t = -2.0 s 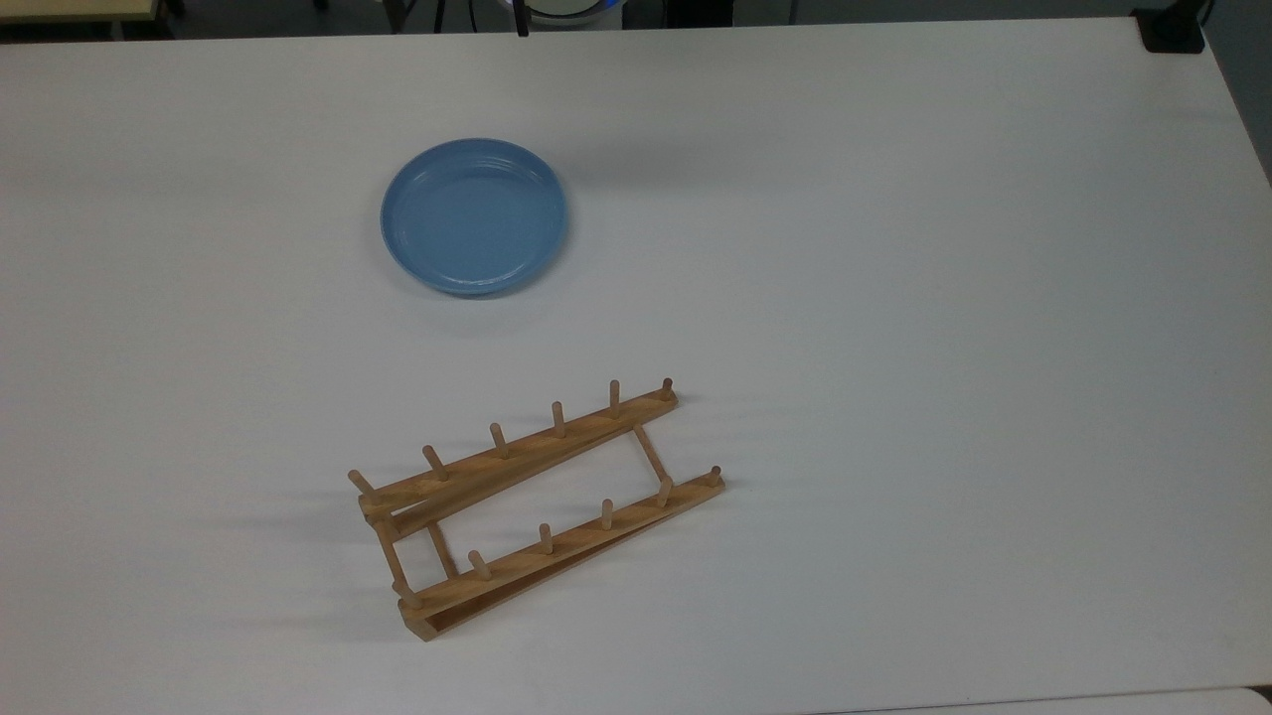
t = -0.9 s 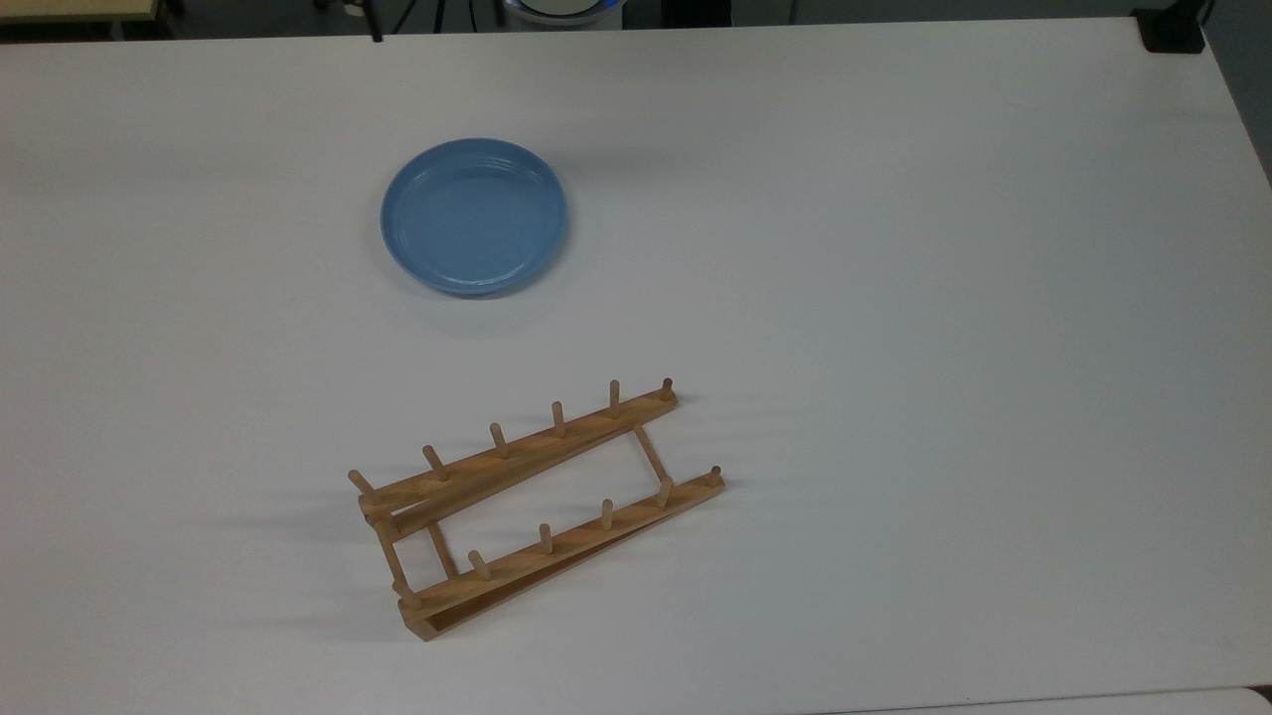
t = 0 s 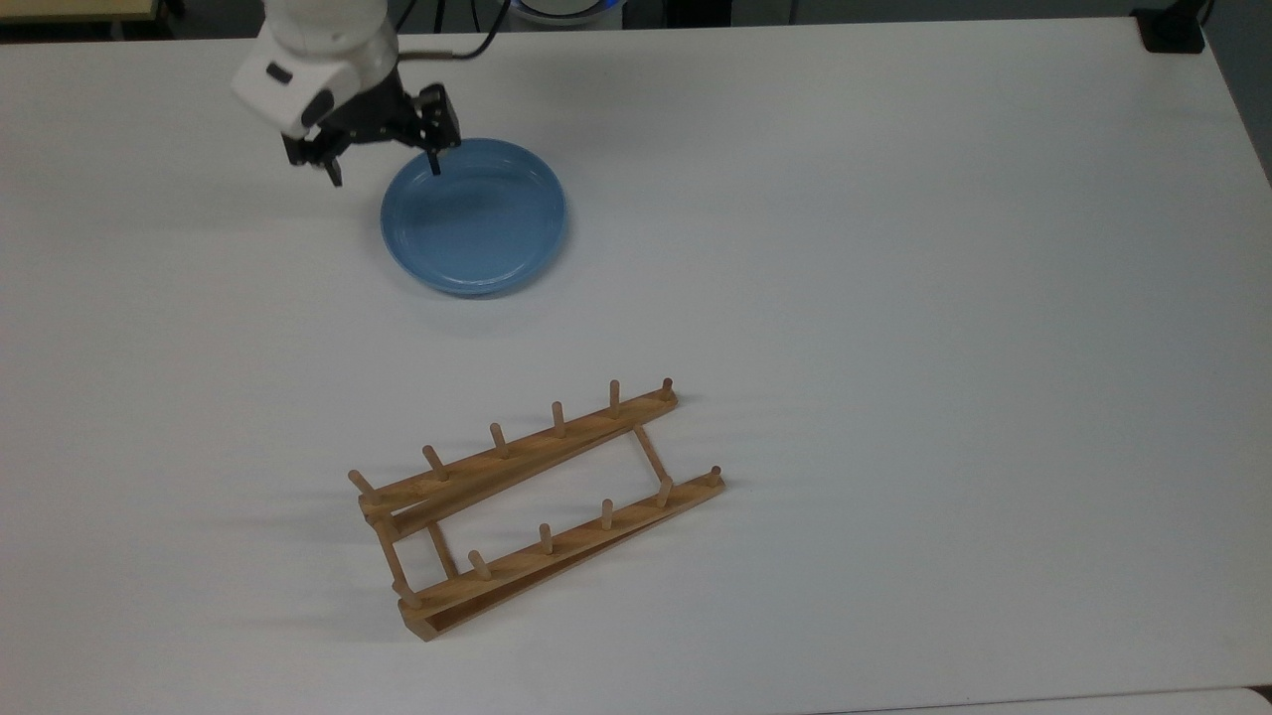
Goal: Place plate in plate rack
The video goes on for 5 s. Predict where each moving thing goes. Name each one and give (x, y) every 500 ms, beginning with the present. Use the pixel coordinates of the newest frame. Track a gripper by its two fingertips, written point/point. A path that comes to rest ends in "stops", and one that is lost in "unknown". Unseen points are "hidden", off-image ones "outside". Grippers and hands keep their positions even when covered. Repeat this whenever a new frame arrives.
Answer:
blue plate: (473, 217) (473, 217) (471, 218) (484, 238) (487, 242) (487, 242) (488, 242) (501, 245) (496, 257) (482, 262) (463, 263)
gripper: (344, 182)/(434, 172) (348, 227)/(430, 218) (368, 234)/(425, 235) (390, 248)/(408, 248) (387, 216)/(388, 216) (385, 226)/(429, 227) (394, 256)/(441, 257) (409, 259)/(429, 260) (410, 260)/(420, 260) (391, 251)/(396, 251) (363, 246)/(369, 246)

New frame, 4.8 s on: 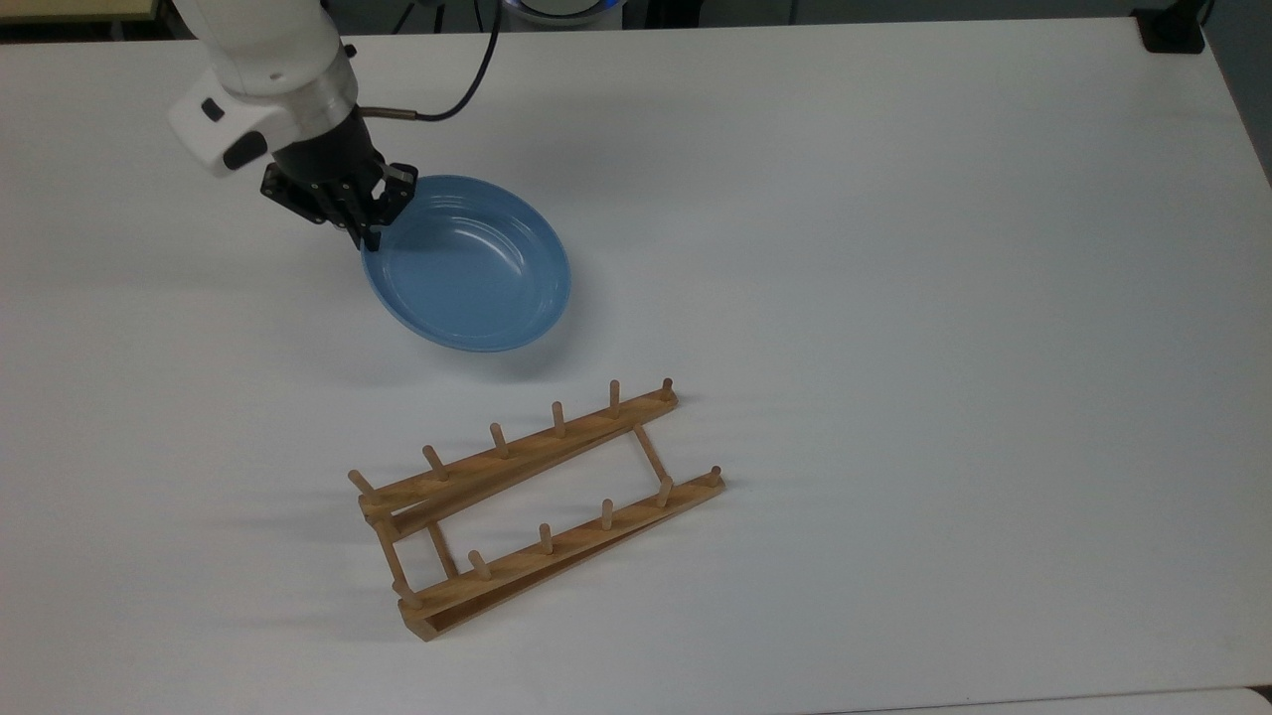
blue plate: (465, 262) (459, 266) (488, 346) (522, 435) (532, 456) (537, 460) stops
gripper: (366, 248)/(372, 248) (343, 230)/(349, 231) (372, 264)/(379, 267) (441, 337)/(447, 341) (451, 362)/(457, 367) (454, 372)/(471, 384) (415, 333)/(502, 396) (449, 255)/(534, 321) (536, 108)/(598, 176) (503, 51)/(599, 87) (412, 53)/(523, 58)

